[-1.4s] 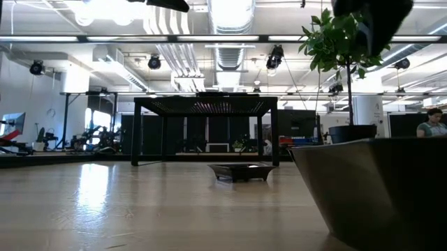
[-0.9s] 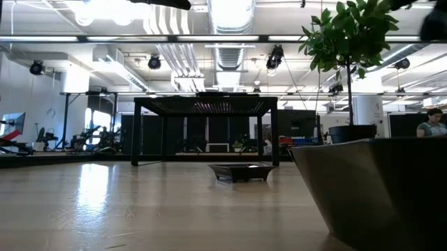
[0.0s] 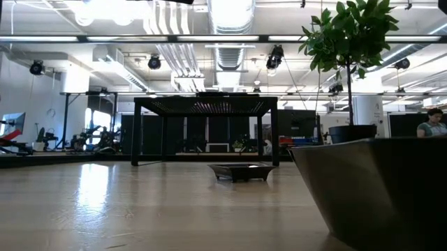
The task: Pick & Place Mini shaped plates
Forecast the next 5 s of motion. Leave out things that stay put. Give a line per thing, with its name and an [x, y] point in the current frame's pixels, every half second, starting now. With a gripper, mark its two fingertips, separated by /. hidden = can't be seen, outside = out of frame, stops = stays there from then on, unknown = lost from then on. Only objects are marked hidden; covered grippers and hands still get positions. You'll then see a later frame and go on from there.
small black faceted bowl: hidden hidden hidden hidden hidden hidden [359, 28] [282, 26] [260, 37] [255, 51] [250, 65]
robot's left gripper: [193, 1]/[193, 1] [192, 1]/[192, 1] [192, 2]/[192, 1] [192, 2]/[192, 2] [192, 5]/[192, 5] [192, 3]/[193, 3] [193, 1]/[193, 1] outside stops
robot's right gripper: outside outside outside outside outside outside [345, 21]/[345, 21] [279, 25]/[279, 25] [250, 47]/[250, 47] [248, 65]/[248, 65] [246, 64]/[246, 64]

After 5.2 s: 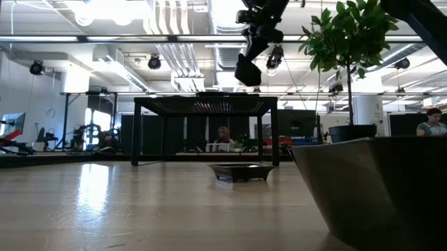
small black faceted bowl: [248, 71] [247, 79] [247, 85] [246, 92] [245, 93] [246, 93] [248, 95] stops
robot's left gripper: outside [191, 0]/[191, 0] [191, 1]/[191, 1] [191, 1]/[191, 1] [191, 1]/[191, 1] [191, 1]/[191, 1] [191, 1]/[191, 1] [191, 1]/[191, 1] [190, 2]/[190, 2] [177, 19]/[177, 19] [137, 17]/[137, 16]
robot's right gripper: [245, 65]/[245, 65] [242, 79]/[242, 79] [242, 80]/[242, 80] [242, 80]/[240, 79] [233, 75]/[231, 73] [228, 83]/[227, 82] [228, 85]/[227, 84] [239, 71]/[238, 71] [255, 60]/[253, 60] [262, 18]/[261, 18] [272, 6]/[271, 6]

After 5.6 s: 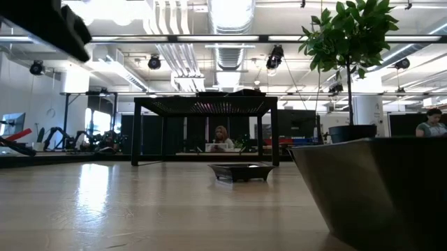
robot's left gripper: [86, 57]/[86, 57] [47, 102]/[46, 102] [50, 109]/[43, 104] outside outside outside outside outside outside outside outside

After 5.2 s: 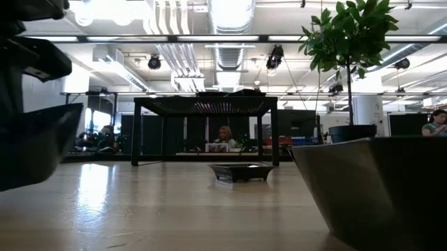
small black faceted bowl: [20, 147] [79, 105] [135, 66] [166, 54] [179, 49] [189, 68] [201, 68] [212, 63] [214, 63] [213, 61] [216, 49]
robot's left gripper: [11, 123]/[11, 122] [62, 92]/[62, 92] [119, 56]/[119, 56] [147, 45]/[147, 45] [160, 41]/[160, 41] [174, 60]/[174, 60] [192, 49]/[192, 49] [196, 47]/[196, 47] [197, 44]/[197, 44] [197, 43]/[197, 43] [197, 32]/[196, 38]
robot's right gripper: outside outside outside outside outside [198, 16]/[199, 15] [206, 29]/[206, 28] [213, 38]/[213, 36] [218, 42]/[218, 41] stops

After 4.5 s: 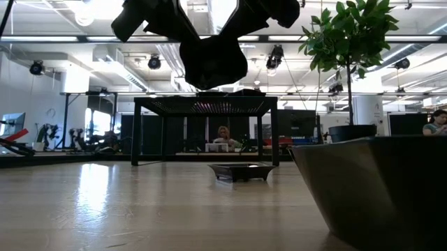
small black faceted bowl: [213, 61] [216, 49] [219, 37] [227, 49] [236, 66] [242, 83] [242, 86] [243, 89] [245, 91] stops
robot's left gripper: [197, 43]/[197, 43] [197, 32]/[196, 38] outside outside outside outside outside outside outside outside outside
robot's right gripper: [218, 42]/[218, 42] [221, 40]/[221, 40] [230, 29]/[230, 29] [249, 44]/[249, 44] [254, 60]/[254, 60] [258, 79]/[258, 79] [257, 79]/[257, 79] [255, 79]/[259, 80] [254, 67]/[259, 68] [240, 31]/[240, 31] [269, 10]/[269, 10]

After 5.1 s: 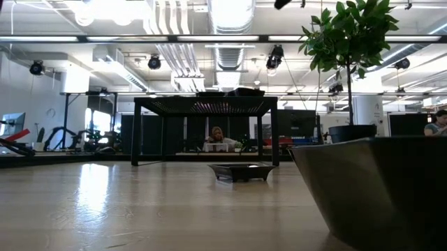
black footed mini plate: [242, 172] [242, 172] [242, 172] [238, 168] [241, 169] [245, 172] [243, 172] [242, 172] [242, 172] [242, 132] [220, 72]
robot's left gripper: outside [191, 56]/[189, 56] [217, 118]/[219, 119] [222, 150]/[227, 150] [224, 169]/[229, 170] [227, 160]/[232, 160] [226, 168]/[232, 168] [224, 172]/[230, 171] [229, 170]/[229, 170] [229, 126]/[229, 126] [201, 50]/[201, 50]
robot's right gripper: [276, 9]/[276, 9] outside stops

